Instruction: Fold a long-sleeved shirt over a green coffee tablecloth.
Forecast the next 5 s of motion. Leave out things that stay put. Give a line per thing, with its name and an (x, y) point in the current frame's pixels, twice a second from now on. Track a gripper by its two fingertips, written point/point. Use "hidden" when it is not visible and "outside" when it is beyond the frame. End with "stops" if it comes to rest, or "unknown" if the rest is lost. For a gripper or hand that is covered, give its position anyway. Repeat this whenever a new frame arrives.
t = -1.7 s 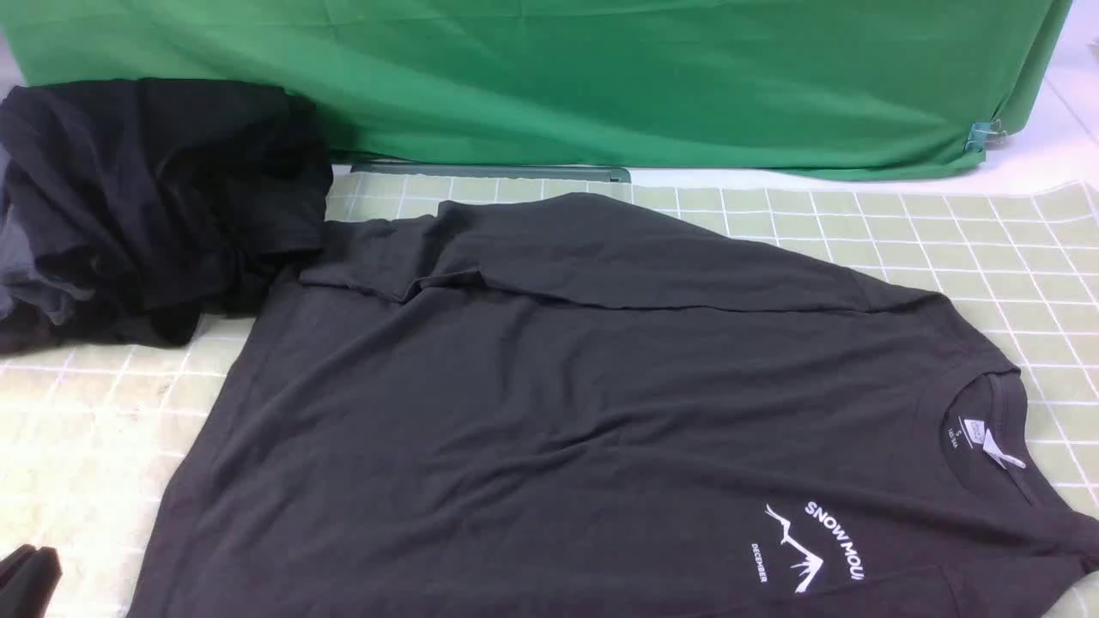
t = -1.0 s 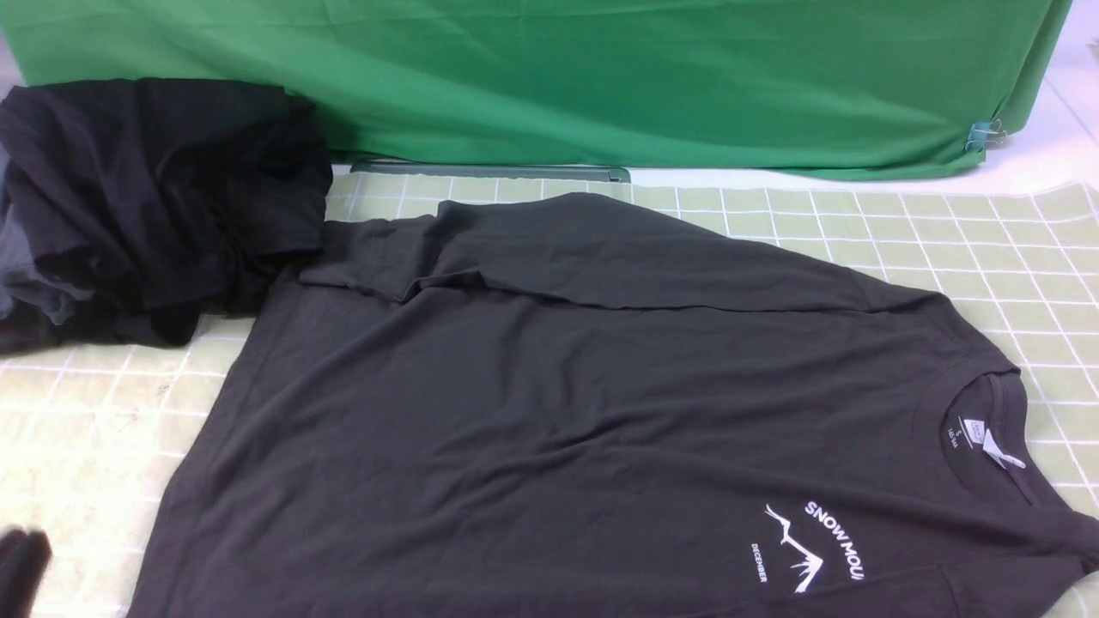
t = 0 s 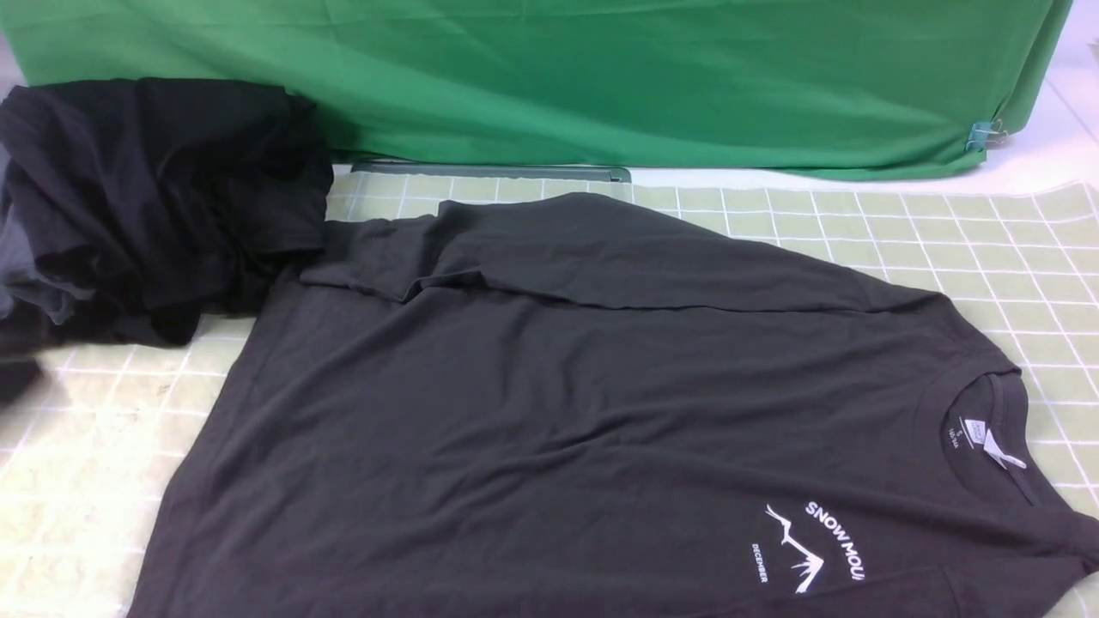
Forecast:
dark grey long-sleeved shirt: (601, 439) (601, 439) (601, 439) (601, 439) (598, 438) (587, 433) (587, 434) (592, 435) (611, 442) (619, 453) (622, 453)
robot's left gripper: (30, 334)/(35, 332) outside outside outside (211, 435)/(214, 435) (194, 227)/(197, 228) (234, 266)/(236, 266) (240, 270)/(242, 270) (279, 306)/(281, 307) (273, 333)/(275, 333) (271, 312)/(302, 317)
robot's right gripper: outside outside (993, 401)/(995, 400) (981, 393)/(983, 392) (973, 386)/(975, 385) (923, 455)/(934, 447) outside/(800, 576) (752, 608)/(761, 594) outside outside outside

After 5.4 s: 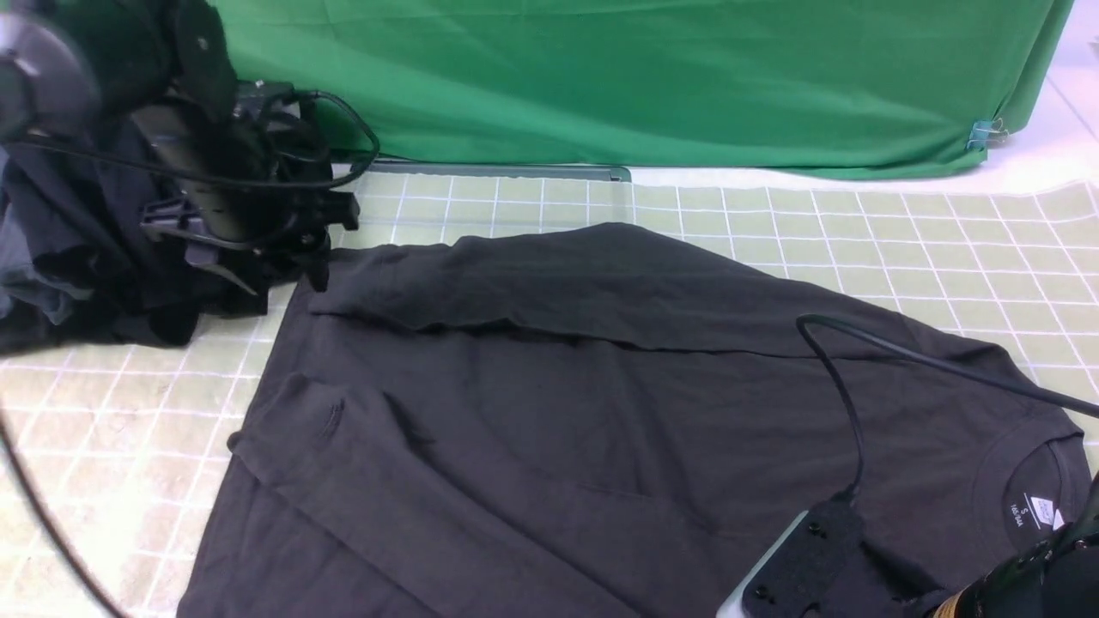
robot's left gripper: (294, 240)/(348, 239) (338, 264)/(384, 262) (353, 232)/(356, 232) (324, 230)/(327, 230) (237, 437)/(242, 437) (229, 548)/(244, 547) (195, 553)/(267, 548) (364, 515)/(364, 515) (371, 535)/(371, 535) (372, 534)/(372, 534) (402, 518)/(402, 518)
robot's right gripper: outside outside outside outside/(867, 588) (895, 471)/(949, 434) (888, 455)/(941, 419) (875, 422)/(929, 386) (681, 233)/(691, 227) (630, 310)/(631, 310) (710, 241)/(711, 241) (741, 199)/(744, 198)

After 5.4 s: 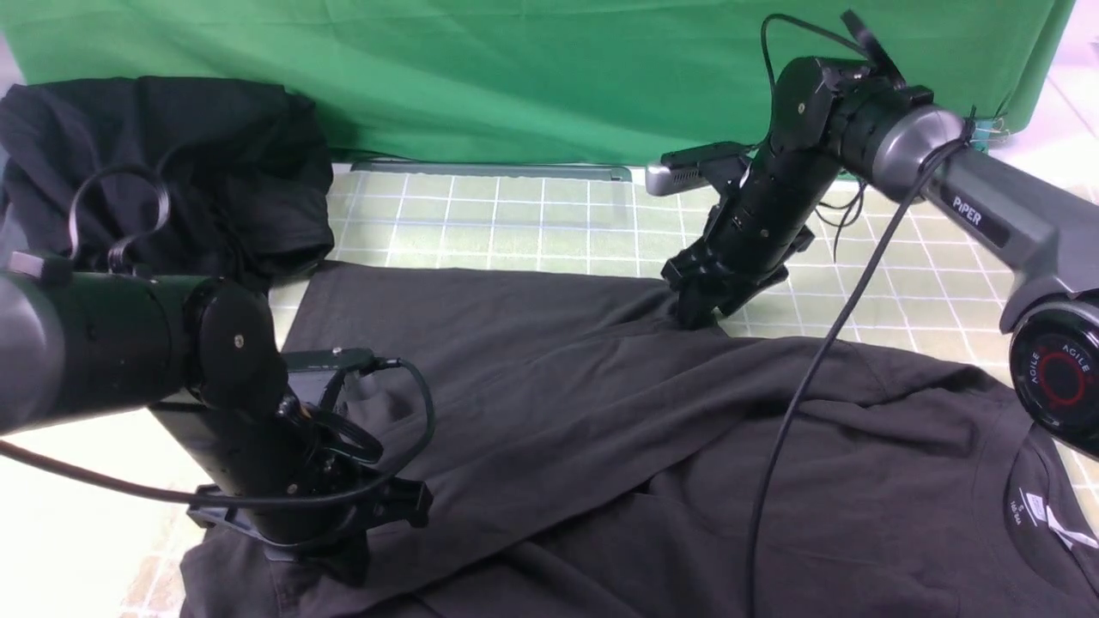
robot's left gripper: (397, 523)/(397, 523) (391, 528)/(391, 528) (377, 519)/(377, 519) outside outside outside outside outside outside (198, 258)/(201, 257) (313, 175)/(316, 175)
robot's right gripper: (709, 280)/(742, 269) (709, 231)/(711, 230) (715, 207)/(748, 193) (894, 160)/(897, 159) (944, 372)/(948, 370) (855, 425)/(862, 419) outside outside outside (853, 376)/(856, 372) (785, 245)/(788, 242)

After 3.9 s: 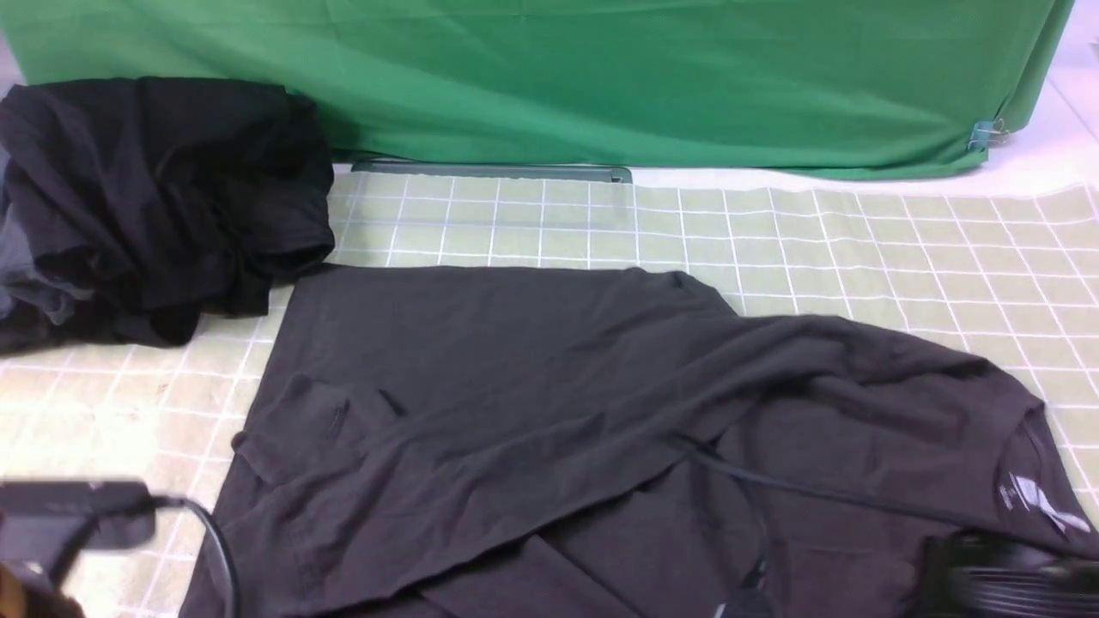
dark grey long-sleeved shirt: (622, 467) (622, 461) (622, 456) (622, 450) (623, 445) (623, 439) (623, 433) (623, 428) (624, 422) (624, 417) (624, 411)
robot's left gripper: outside (162, 308)/(166, 307) (301, 173)/(303, 173) (303, 187)/(325, 186) (324, 114)/(343, 113) (433, 275)/(434, 275) (370, 159)/(370, 159) (401, 367)/(402, 367) (387, 403)/(388, 403) stops
robot's right gripper: outside (863, 445)/(866, 440) (799, 244)/(803, 241) (749, 243)/(778, 222) (808, 151)/(813, 148) (734, 258)/(734, 258) (855, 173)/(861, 170) (1060, 342)/(1091, 337) (999, 396)/(1041, 390) (1045, 299)/(1050, 298) (1009, 277)/(1049, 266)

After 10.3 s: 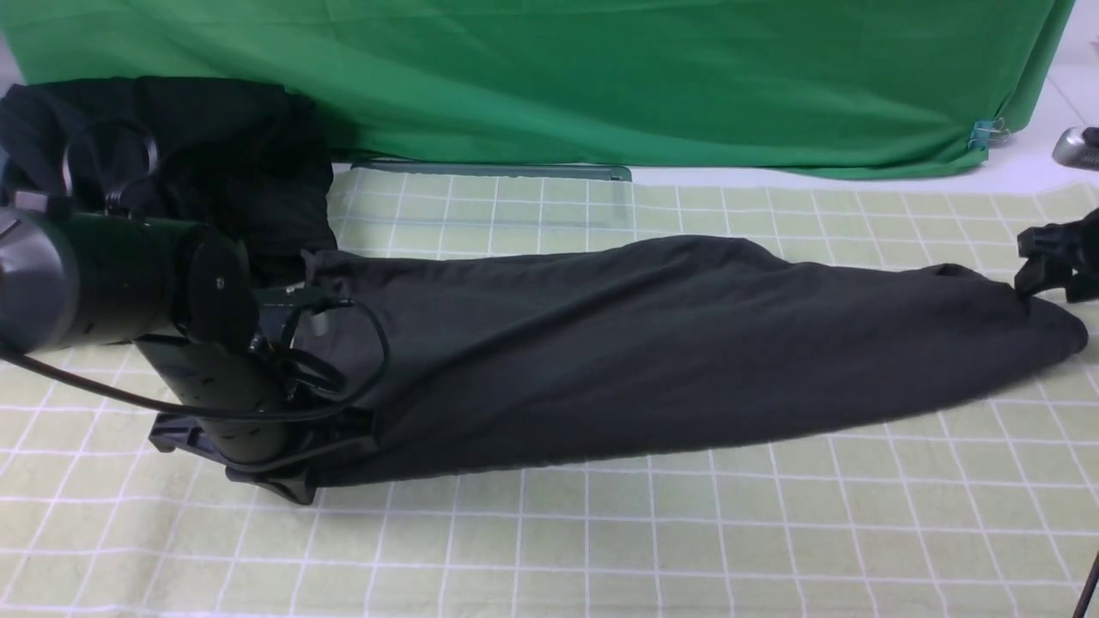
dark grey long-sleeved shirt: (627, 352) (615, 358) (603, 364) (591, 370) (578, 376) (566, 382) (554, 388) (542, 394) (530, 400) (518, 405) (506, 411)
robot's left gripper: (342, 446)/(343, 447) (342, 452)/(344, 452) (343, 453)/(345, 453) (343, 453)/(345, 453) (343, 453)/(345, 453) (344, 452)/(345, 452) (346, 451)/(347, 451) (328, 373)/(333, 373) (342, 408)/(422, 398) (294, 429)/(302, 430) (150, 425)/(158, 426)
robot's right gripper: (1051, 244)/outside (1013, 195)/(1073, 200) (969, 245)/(977, 244) (986, 192)/(988, 192) (964, 231)/(1011, 228) (994, 194)/(997, 194) (977, 196)/(995, 194) (1089, 86)/outside (1096, 132)/outside outside (996, 285)/(1070, 291)

